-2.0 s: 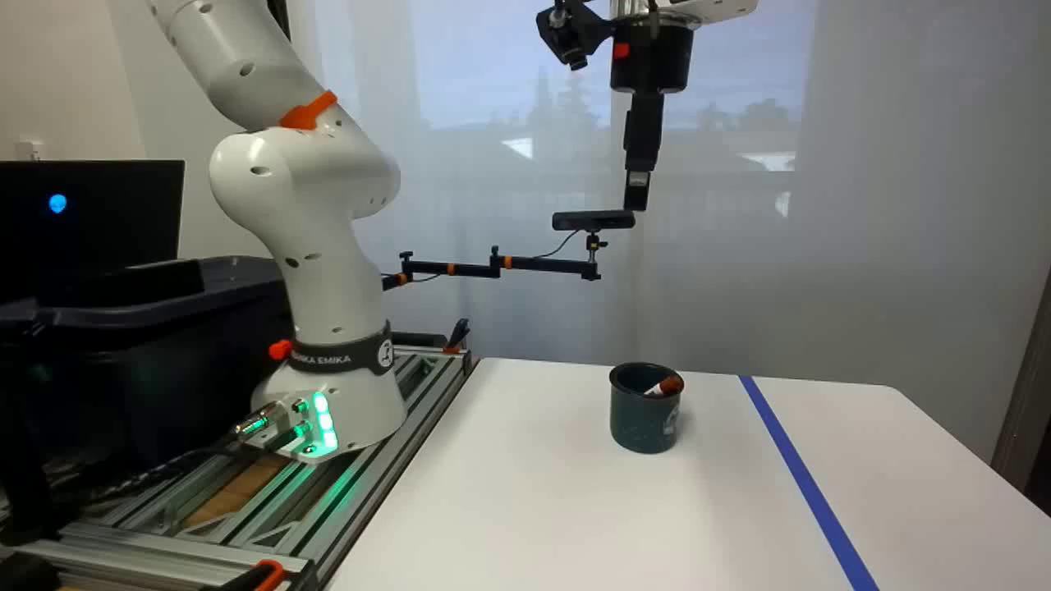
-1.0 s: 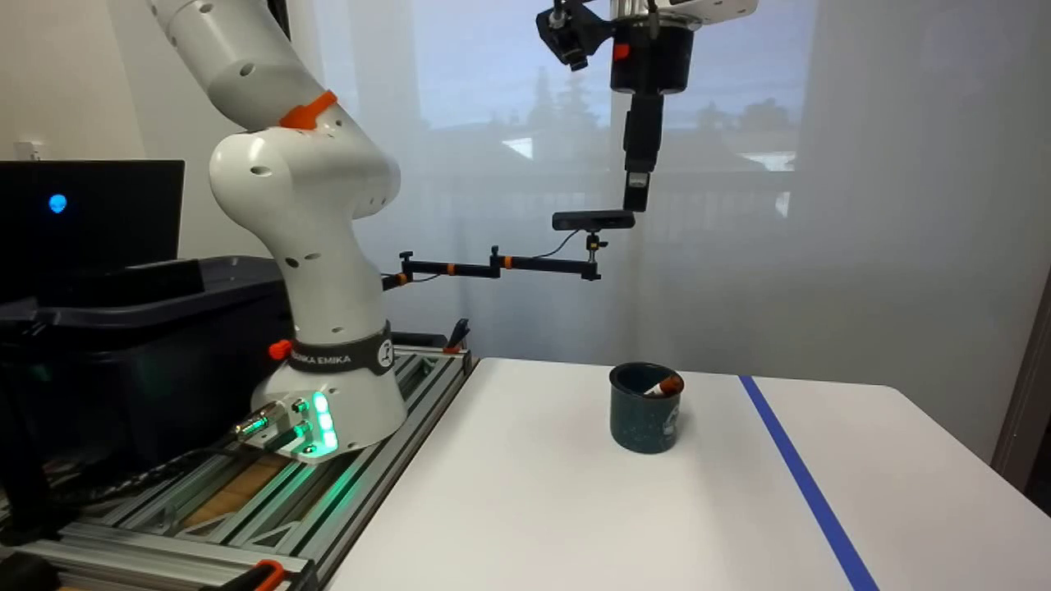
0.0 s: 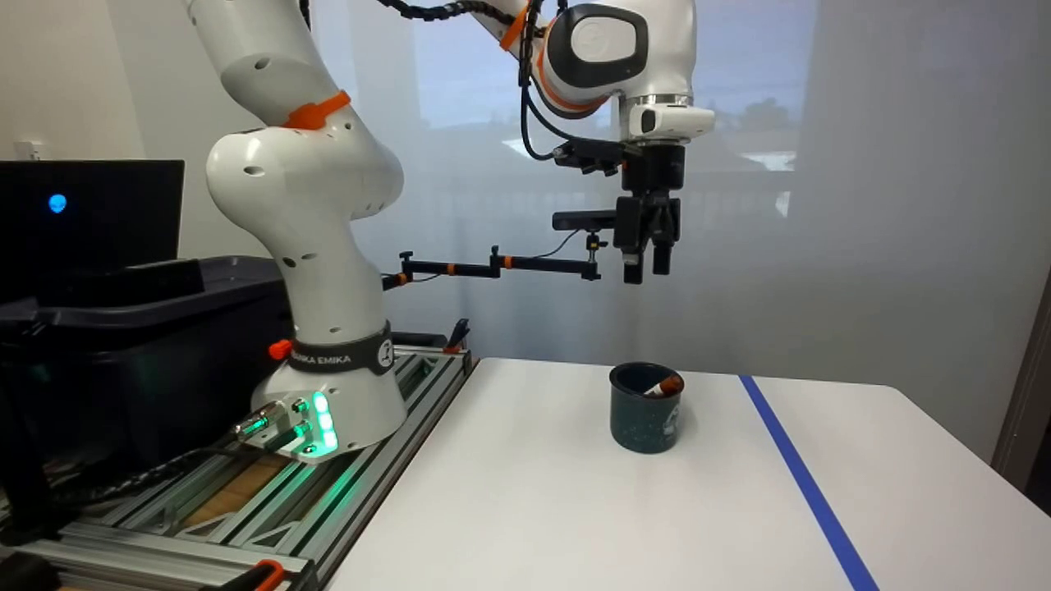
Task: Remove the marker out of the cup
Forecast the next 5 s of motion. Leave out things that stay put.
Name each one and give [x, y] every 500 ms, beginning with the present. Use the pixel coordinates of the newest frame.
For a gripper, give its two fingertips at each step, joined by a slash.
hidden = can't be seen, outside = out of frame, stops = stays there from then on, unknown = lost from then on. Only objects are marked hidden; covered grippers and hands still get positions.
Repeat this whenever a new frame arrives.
gripper: [636, 283]/[661, 275] [644, 300]/[675, 287] [632, 325]/[664, 313] [639, 348]/[663, 339] [643, 369]/[668, 359] [645, 382]/[669, 371] [656, 381]/[680, 369] [660, 386]/[683, 373] [671, 386]/[690, 374] stops

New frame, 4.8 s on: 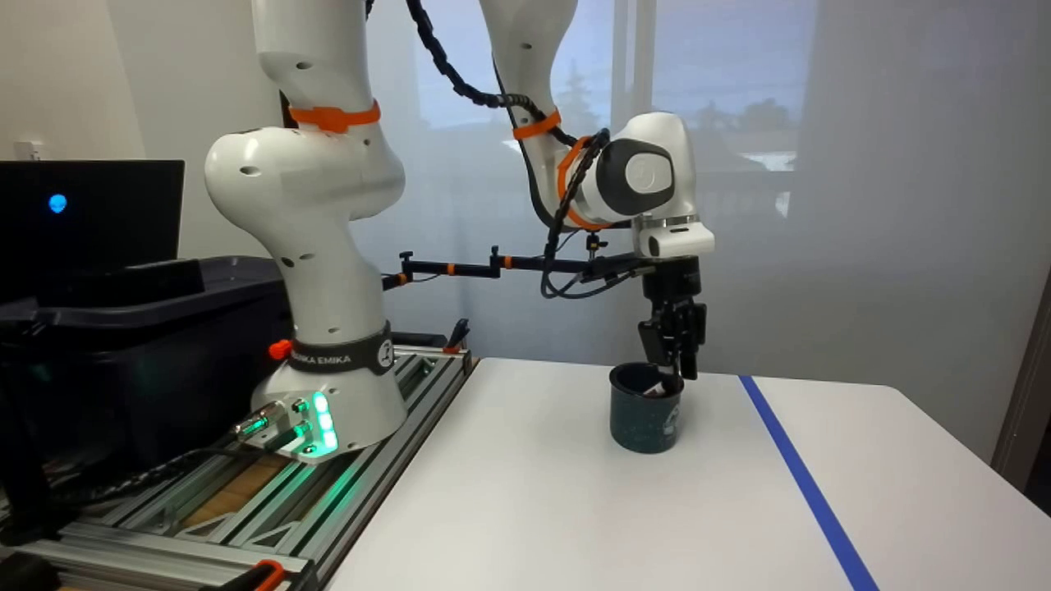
gripper: [674, 389]/[690, 378] [682, 385]/[689, 381] [675, 383]/[690, 372] [681, 377]/[683, 375] [676, 374]/[677, 373] [642, 350]/[664, 342] [616, 355]/[646, 336] [593, 351]/[622, 325] [617, 359]/[640, 332] [629, 359]/[640, 341] [630, 366]/[636, 350]

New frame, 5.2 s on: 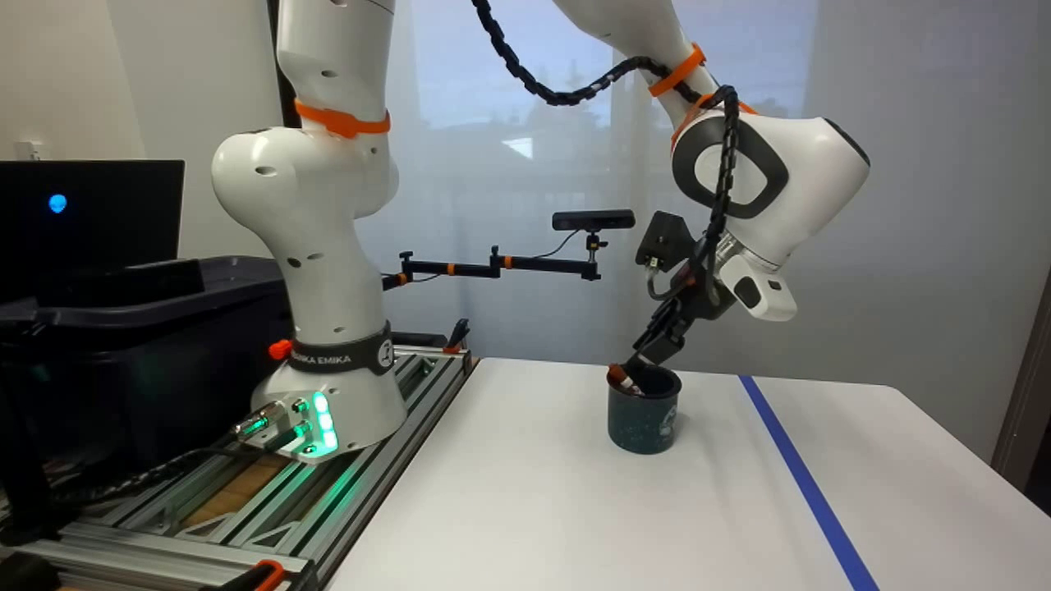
brown and white marker: [639, 396] [639, 396] [639, 396] [639, 396] [638, 395] [637, 391] [644, 354] [666, 339] [679, 408] [690, 474] [672, 507]
gripper: [633, 368]/[637, 352] [634, 375]/[638, 360] [627, 385]/[629, 369] [624, 389]/[626, 372] [621, 386]/[621, 377] [621, 382]/[621, 375] [626, 337]/[628, 331] [643, 324]/[646, 320] [657, 398]/[663, 393] [657, 454]/[667, 450] [642, 479]/[655, 477]

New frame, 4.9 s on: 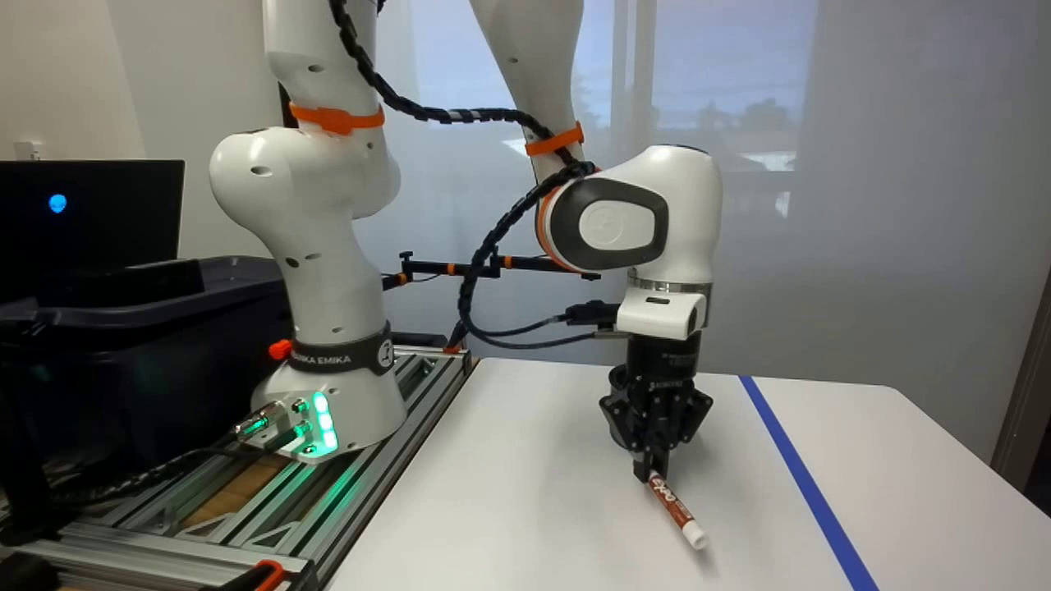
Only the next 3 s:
gripper: [644, 477]/[658, 475] [644, 487]/[658, 486] [644, 465]/[690, 459] [644, 393]/[701, 387] [668, 328]/[700, 316] [675, 314]/[696, 301] [675, 314]/[696, 301]

